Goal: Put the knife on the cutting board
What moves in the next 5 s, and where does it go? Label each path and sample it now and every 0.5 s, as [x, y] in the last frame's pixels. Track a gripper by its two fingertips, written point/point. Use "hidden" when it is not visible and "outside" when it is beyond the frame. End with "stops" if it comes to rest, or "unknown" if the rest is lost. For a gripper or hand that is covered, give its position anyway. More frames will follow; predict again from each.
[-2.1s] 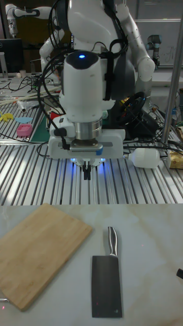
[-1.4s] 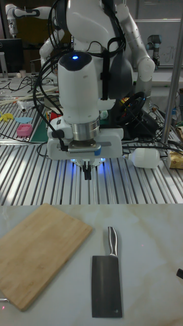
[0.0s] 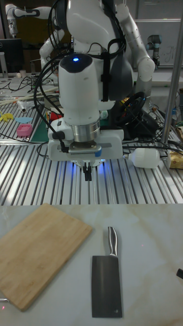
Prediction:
robot gripper: [87, 180]/[90, 180] [87, 181]/[90, 181] [87, 181]/[90, 181] [87, 182]/[90, 182] [87, 183]/[91, 183] [87, 185]/[91, 185] [88, 188]/[91, 188] [88, 194]/[92, 194] [89, 199]/[92, 199] [89, 201]/[92, 201] [90, 202]/[93, 202]

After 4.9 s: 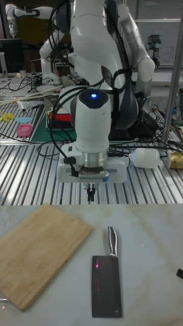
robot gripper: [89, 201]/[93, 201] [92, 208]/[96, 208] [95, 214]/[99, 214] [98, 220]/[101, 220] [103, 229]/[106, 229] [107, 236]/[110, 236] [108, 237]/[111, 237] [109, 237]/[113, 238] [107, 238]/[117, 240] [106, 239]/[120, 241] [105, 240]/[124, 243]

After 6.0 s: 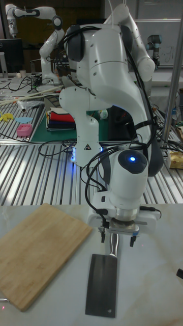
robot gripper: [103, 242]/[132, 246] [100, 245]/[129, 249] [97, 248]/[126, 252] [97, 250]/[126, 253] [99, 250]/[128, 253] [100, 250]/[129, 253] [102, 251]/[127, 254] [104, 252]/[125, 254] [107, 252]/[123, 254] [108, 253]/[121, 254] [109, 253]/[119, 254]

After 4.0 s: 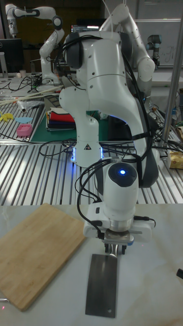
steel cleaver knife: [104, 278] [103, 278] [103, 278] [102, 276] [101, 273] [97, 267] [95, 264] [93, 260] [91, 255] [88, 249] [83, 244]
robot gripper: [107, 252]/[123, 254] [108, 253]/[121, 254] [109, 253]/[119, 254] [109, 250]/[118, 252] [108, 246]/[118, 247] [106, 240]/[115, 242] [104, 237]/[114, 239] [103, 232]/[112, 235] [100, 227]/[109, 230] [98, 222]/[107, 225] [93, 217]/[102, 220]

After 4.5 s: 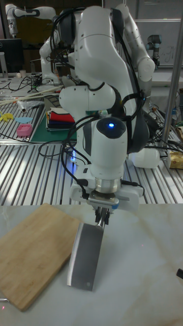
steel cleaver knife: [88, 249] [83, 244] [78, 238] [74, 234] [71, 229] [67, 228] [61, 227] [55, 229] [50, 232] [44, 236] [40, 241]
robot gripper: [98, 222]/[107, 225] [93, 217]/[102, 220] [88, 212]/[97, 214] [84, 208]/[93, 210] [81, 204]/[90, 207] [78, 203]/[87, 206] [73, 203]/[82, 205] [69, 205]/[77, 207] [64, 208]/[73, 211] [59, 212]/[68, 215] [56, 216]/[65, 220]

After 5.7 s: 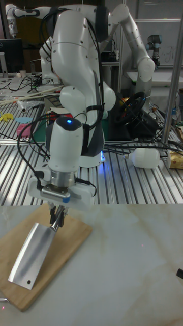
steel cleaver knife: [35, 249] [36, 257] [36, 261] [36, 262] [36, 262] [36, 263] [36, 263] [36, 264] stops
robot gripper: [52, 223]/[61, 227] [53, 233]/[62, 235] [54, 236]/[63, 238] [56, 235]/[64, 237] [58, 234]/[66, 235] [60, 232]/[67, 234] [63, 231]/[69, 233] [65, 230]/[71, 232] [67, 229]/[72, 230] [69, 228]/[74, 229] [71, 227]/[75, 228]

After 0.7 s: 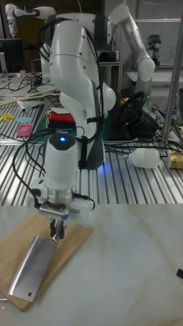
steel cleaver knife: [36, 261] [36, 261] [36, 262] [36, 262] [36, 263] [36, 263] [36, 264] [36, 264] stops
robot gripper: [53, 236]/[62, 239] [55, 235]/[63, 238] [57, 234]/[65, 236] [59, 233]/[66, 235] [61, 232]/[68, 234] [63, 231]/[70, 232] [66, 230]/[71, 231] [68, 229]/[73, 230] [70, 228]/[74, 228] [72, 226]/[76, 227] [74, 225]/[77, 226]

